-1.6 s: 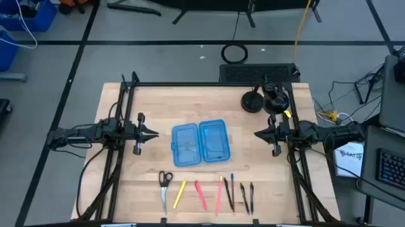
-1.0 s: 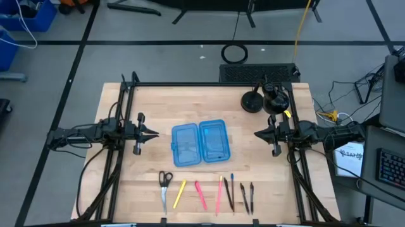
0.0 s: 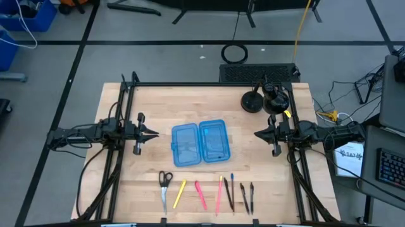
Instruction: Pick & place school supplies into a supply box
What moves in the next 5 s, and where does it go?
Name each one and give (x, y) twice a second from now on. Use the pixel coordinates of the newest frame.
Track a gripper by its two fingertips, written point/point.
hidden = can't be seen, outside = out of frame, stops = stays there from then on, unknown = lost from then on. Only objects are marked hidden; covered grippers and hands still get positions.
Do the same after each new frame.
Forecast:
robot's left gripper: (159, 134)/(159, 135) (159, 134)/(159, 135) (159, 134)/(159, 135) (159, 134)/(159, 135) (159, 134)/(159, 135) (155, 129)/(155, 131) (164, 115)/(164, 116) (174, 140)/(175, 141) (161, 169)/(163, 169) (167, 175)/(169, 176) (165, 176)/(172, 176)

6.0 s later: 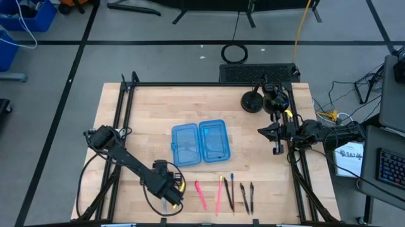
black-handled scissors: (165, 190) (165, 190) (162, 190) (165, 188) (190, 158) (212, 137) (212, 140) stops
robot's left gripper: (159, 175)/(166, 176) (160, 176)/(167, 176) (163, 176)/(165, 176) (164, 167)/(167, 167) (194, 142)/(197, 143) (215, 121)/(217, 121) (214, 126)/(217, 127) (212, 127)/(214, 127) stops

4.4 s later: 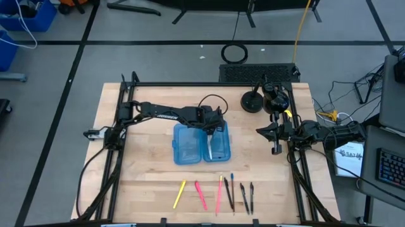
robot's left gripper: (211, 124)/(213, 124) (211, 125)/(214, 126) (208, 126)/(210, 126) (209, 127)/(211, 128) (209, 124)/(217, 127) (202, 126)/(203, 129) (183, 147)/(183, 147) (166, 123)/(166, 123) (159, 127)/(159, 127) (162, 132)/(162, 132) (162, 125)/(162, 125)
robot's right gripper: (255, 132)/(255, 132) (255, 132)/(255, 132) (255, 132)/(255, 132) (255, 131)/(255, 131) (255, 131)/(255, 131) (255, 132)/(255, 132) (255, 132)/(255, 132) (255, 132)/(255, 132) (254, 134)/(254, 134) (253, 128)/(253, 128) (244, 116)/(244, 116)

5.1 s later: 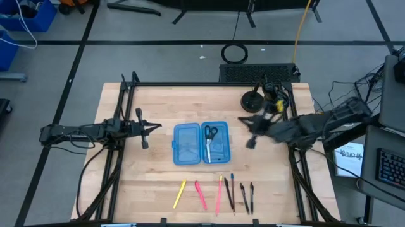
black pen: (252, 198) (252, 198) (252, 198) hidden hidden hidden (252, 198) (252, 198) (238, 172) (220, 140) (218, 137)
robot's right gripper: (238, 118)/(238, 118) (228, 170)/(228, 170) (252, 186)/(252, 186) (251, 193)/(255, 192) (250, 194)/(257, 192) (248, 198)/(255, 196) (257, 200)/(261, 199) (256, 198)/(257, 198) (235, 175)/(236, 175) (218, 139)/(219, 139) (216, 137)/(216, 137)

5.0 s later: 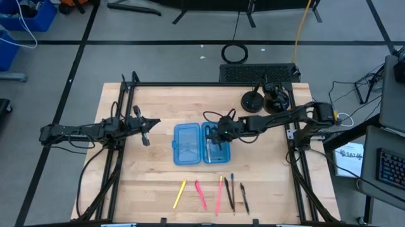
robot's left gripper: (160, 120)/(160, 120) (160, 120)/(160, 120) (161, 120)/(161, 121) (161, 120)/(161, 121) (161, 121)/(161, 121) (160, 119)/(160, 119) (160, 120)/(160, 120) (164, 128)/(164, 128) (162, 166)/(162, 166) (171, 184)/(176, 188) (173, 183)/(181, 191)
robot's right gripper: (216, 137)/(216, 137) (216, 138)/(216, 138) (213, 138)/(218, 137) (221, 122)/(223, 118) (237, 127)/(237, 125) (237, 137)/(237, 137) (243, 136)/(243, 136) (249, 136)/(249, 136) (249, 135)/(249, 135) stops

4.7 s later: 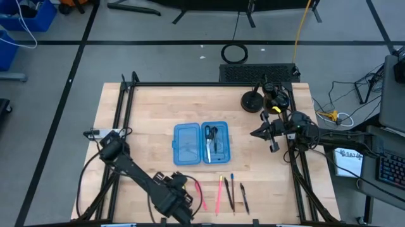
yellow highlighter: (180, 194) hidden hidden hidden (180, 173) (182, 149) (189, 132) (206, 137) (213, 142) stops
robot's left gripper: (171, 181)/(178, 187) (172, 188)/(180, 196) (174, 193)/(181, 200) (176, 193)/(176, 194) (176, 169)/(177, 170) (189, 156)/(188, 157) (188, 129)/(188, 130) (211, 139)/(212, 139) (213, 145)/(214, 145) stops

